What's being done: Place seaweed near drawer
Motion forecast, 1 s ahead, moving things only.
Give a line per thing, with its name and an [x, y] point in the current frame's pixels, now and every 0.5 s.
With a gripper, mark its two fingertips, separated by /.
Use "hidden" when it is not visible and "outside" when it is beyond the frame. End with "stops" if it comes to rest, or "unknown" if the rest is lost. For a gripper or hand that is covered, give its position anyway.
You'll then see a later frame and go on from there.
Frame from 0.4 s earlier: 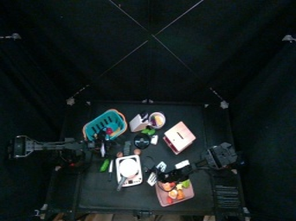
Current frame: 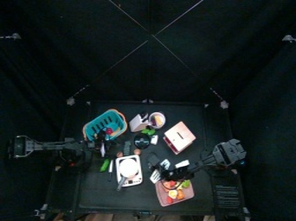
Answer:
right gripper: [152, 179]/[166, 162] [171, 170]/[187, 157] [178, 168]/[195, 156]

